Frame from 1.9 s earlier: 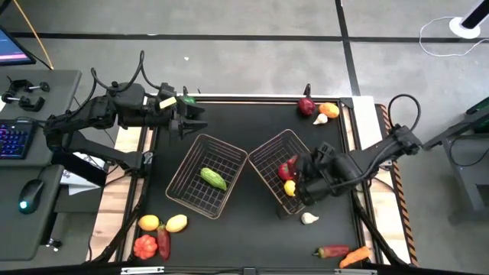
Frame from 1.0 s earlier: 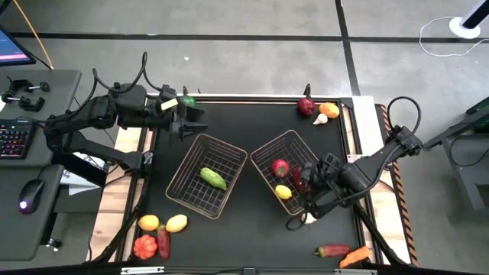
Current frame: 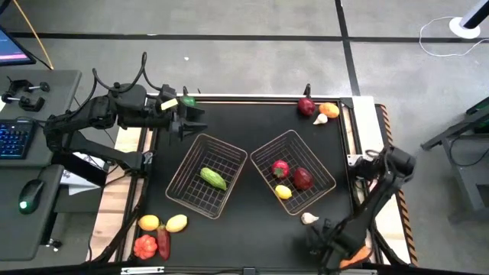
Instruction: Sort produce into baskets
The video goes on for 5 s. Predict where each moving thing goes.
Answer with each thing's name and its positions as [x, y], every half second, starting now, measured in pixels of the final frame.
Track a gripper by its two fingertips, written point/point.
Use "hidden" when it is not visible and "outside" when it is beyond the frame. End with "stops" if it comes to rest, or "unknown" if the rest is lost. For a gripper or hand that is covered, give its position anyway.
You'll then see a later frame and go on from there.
red chili pepper: hidden hidden hidden [240, 167] [219, 159] [214, 160] [215, 160] [215, 160] [215, 160] hidden hidden
pale yellow potato: [176, 223] [176, 223] [176, 223] [176, 223] [176, 223] [176, 223] hidden hidden hidden hidden [249, 163]
left gripper: [208, 126]/[206, 112] [208, 125]/[206, 111] [203, 147]/[204, 133] [195, 170]/[201, 157] [179, 190]/[188, 177] [167, 220]/[183, 210] [165, 234]/[184, 226] [167, 232]/[184, 223] [170, 229]/[184, 221] [214, 190]/[221, 178] [233, 174]/[238, 159]
right gripper: [321, 252]/[325, 234] [330, 258]/[331, 243] [283, 214]/[284, 200] [240, 174]/[241, 161] [228, 165]/[229, 147] [247, 164]/[246, 141] [262, 163]/[259, 141] [265, 162]/[262, 141] [269, 162]/[265, 141] [289, 150]/[286, 128] [302, 143]/[300, 121]

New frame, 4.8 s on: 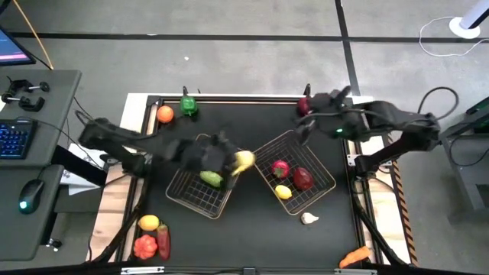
red tomato: [280, 169] [283, 166] [287, 164] stops
pale yellow potato: [243, 160] [259, 168] [274, 176] [280, 180] stops
red chili pepper: [164, 241] [164, 241] [164, 241] [164, 241] hidden hidden hidden [192, 212] [209, 181] [202, 196] [202, 196]
left gripper: [240, 167]/[244, 153] [223, 183]/[230, 168] [206, 199]/[216, 184] [170, 240]/[188, 228] [160, 244]/[180, 237] [157, 242]/[172, 239] [170, 229]/[183, 224] [183, 215]/[194, 209] [202, 184]/[212, 176] [200, 159]/[214, 145] [189, 112]/[207, 107]
right gripper: [301, 143]/[299, 121] [304, 143]/[301, 121] [306, 142]/[304, 122] [307, 142]/[305, 122] [307, 142]/[305, 122] [307, 142]/[305, 122] [307, 142]/[305, 122] [307, 142]/[305, 122] [307, 142]/[305, 122] [303, 137]/[302, 118] [294, 123]/[302, 114]

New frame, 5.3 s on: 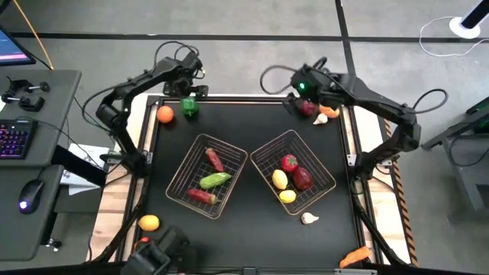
green bell pepper: [189, 105] [190, 105] [191, 104] [192, 104] [194, 105] [195, 105] [194, 105] [194, 105] [195, 105] [196, 105] [203, 92]
left gripper: [170, 93]/[202, 95] [174, 98]/[200, 98] [176, 98]/[201, 96] [177, 98]/[201, 97] [178, 98]/[203, 98] [180, 100]/[204, 99] [180, 105]/[204, 103] [180, 104]/[204, 103] [183, 101]/[205, 102] [187, 103]/[205, 104] [197, 99]/[207, 86]
right gripper: [288, 109]/[306, 115] [277, 103]/[298, 99] [273, 102]/[295, 98] [273, 102]/[294, 98] [273, 102]/[294, 98] [273, 102]/[294, 98] [273, 102]/[294, 98] [273, 102]/[294, 98] [273, 102]/[294, 98] [273, 102]/[295, 98] [277, 101]/[299, 98]

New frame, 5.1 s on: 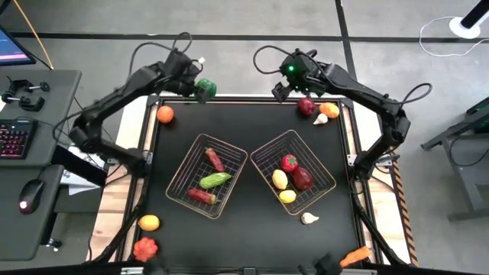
yellow lemon: [287, 196] [287, 196] [287, 196] [287, 196] [287, 196] [287, 196] [289, 197] [294, 199] [299, 199] stops
pale yellow potato: [280, 180] [280, 180] [280, 180] [280, 180] [280, 180] [280, 180] [281, 182] [286, 188] stops
green bell pepper: [205, 89] [230, 118] [204, 168] [209, 168] [248, 145] [274, 142] [279, 148] [276, 172] stops
left gripper: [199, 99]/[207, 82] [220, 127]/[228, 108] [193, 175]/[211, 159] [196, 178]/[214, 159] [237, 155]/[248, 136] [261, 154]/[273, 133] [265, 154]/[279, 132] [262, 161]/[283, 138] [231, 134]/[247, 129] [215, 131]/[230, 127] [212, 128]/[226, 122]
right gripper: [278, 101]/[300, 98] [283, 99]/[305, 98] [283, 102]/[305, 99] [284, 102]/[306, 100] [297, 106]/[318, 102] [305, 103]/[326, 98] [305, 103]/[326, 98] [305, 103]/[326, 98] [300, 95]/[321, 89] [300, 93]/[322, 89] [301, 99]/[321, 94]

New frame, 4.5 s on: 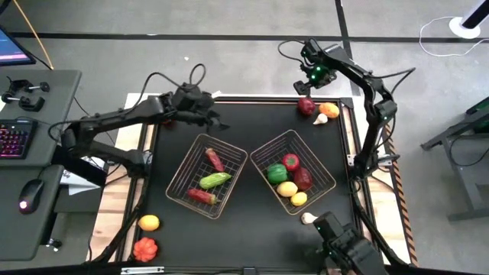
red onion: [306, 106] [306, 106] [306, 106] [306, 106] [306, 106] [306, 107] [306, 107] [301, 115] [291, 134] [293, 163] [295, 166]
left gripper: [215, 131]/[230, 127] [212, 128]/[226, 122] [208, 125]/[222, 116] [207, 125]/[221, 116] [207, 125]/[221, 116] [207, 125]/[221, 115] [207, 125]/[222, 115] [207, 125]/[222, 115] [208, 123]/[223, 113] [209, 121]/[225, 110] [209, 121]/[225, 109]
right gripper: [300, 93]/[322, 89] [301, 99]/[321, 94] [301, 104]/[320, 99] [299, 105]/[319, 101] [298, 106]/[318, 103] [297, 108]/[317, 106] [297, 109]/[315, 107] [294, 114]/[311, 117] [289, 125]/[301, 140] [290, 154]/[303, 168] [289, 152]/[303, 167]

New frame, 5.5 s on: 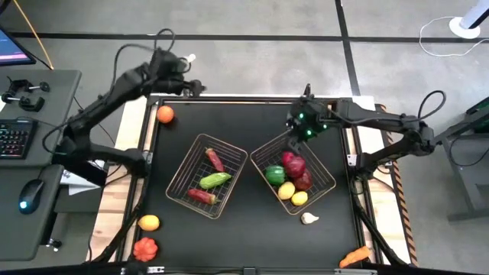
round orange fruit: [165, 114] [165, 114] [165, 114] [167, 119] [165, 121] [166, 125] [169, 126] [184, 116] [231, 108] [260, 128] [277, 139]
left gripper: [193, 96]/[206, 88] [155, 99]/[186, 103] [157, 103]/[186, 112] [155, 108]/[182, 118] [155, 111]/[180, 120] [156, 115]/[179, 125] [160, 118]/[180, 127] [177, 112]/[194, 115] [227, 114]/[237, 103] [252, 136]/[262, 120] [267, 149]/[277, 131]
right gripper: [288, 131]/[296, 151] [277, 128]/[292, 137] [276, 126]/[293, 137] [276, 125]/[293, 137] [276, 123]/[292, 136] [276, 121]/[291, 134] [276, 121]/[291, 134] [278, 117]/[291, 130] [286, 105]/[294, 117] [295, 91]/[303, 109] [300, 83]/[308, 104]

